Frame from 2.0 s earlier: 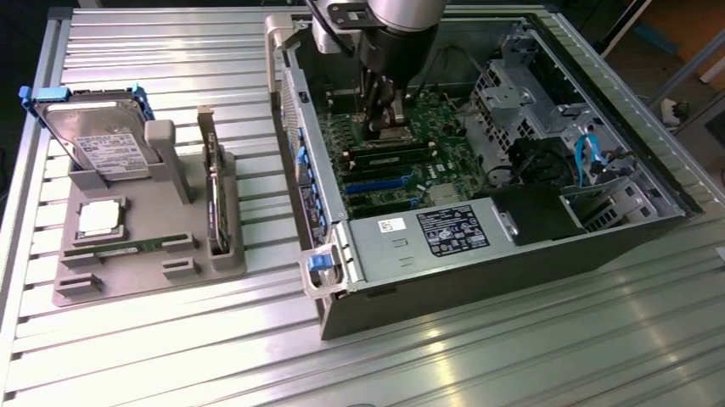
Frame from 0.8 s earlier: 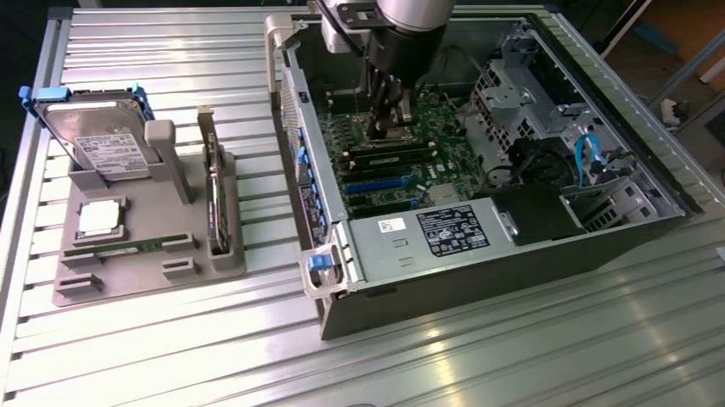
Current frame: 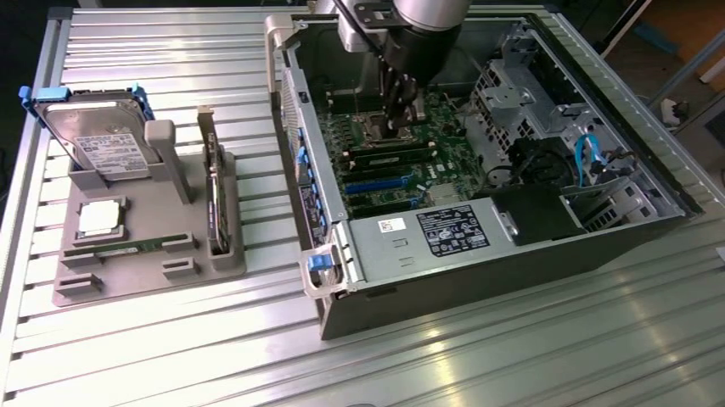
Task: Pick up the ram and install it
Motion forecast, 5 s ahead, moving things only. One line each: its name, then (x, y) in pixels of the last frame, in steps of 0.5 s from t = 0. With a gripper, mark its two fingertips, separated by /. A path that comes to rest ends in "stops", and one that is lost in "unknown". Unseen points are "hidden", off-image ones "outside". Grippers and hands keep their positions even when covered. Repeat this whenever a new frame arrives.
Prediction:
gripper: (389, 129)/(390, 129) (400, 128)/(400, 128) (408, 127)/(408, 127) (411, 126)/(411, 126) (411, 124)/(412, 125) (412, 122)/(413, 122) (412, 122)/(413, 122) (416, 122)/(416, 122) stops

